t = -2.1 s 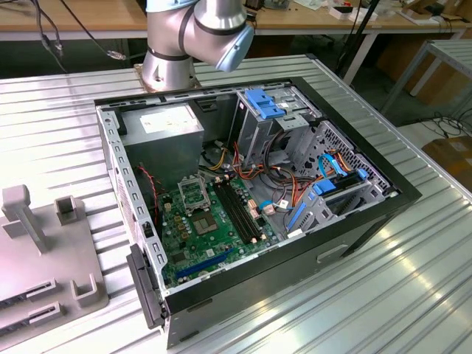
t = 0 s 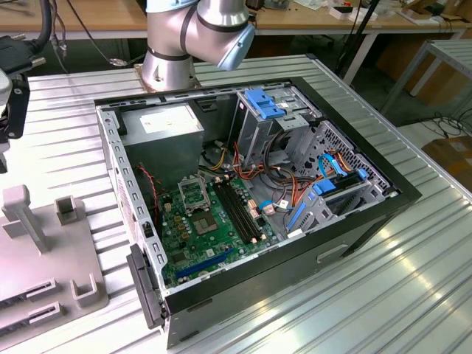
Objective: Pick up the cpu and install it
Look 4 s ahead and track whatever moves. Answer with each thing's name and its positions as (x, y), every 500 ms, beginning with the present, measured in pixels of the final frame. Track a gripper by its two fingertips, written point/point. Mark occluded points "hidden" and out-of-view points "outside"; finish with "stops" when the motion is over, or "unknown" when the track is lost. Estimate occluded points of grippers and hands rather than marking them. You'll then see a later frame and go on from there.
square silver CPU: hidden hidden hidden (7, 164) (16, 163) (26, 161) (31, 160) stops
gripper: outside (2, 166)/outside (20, 162)/outside (28, 161)/outside (38, 159)/outside (47, 157)/(6, 165) (50, 157)/(9, 165) (50, 157)/(9, 165) (55, 156)/(14, 164)

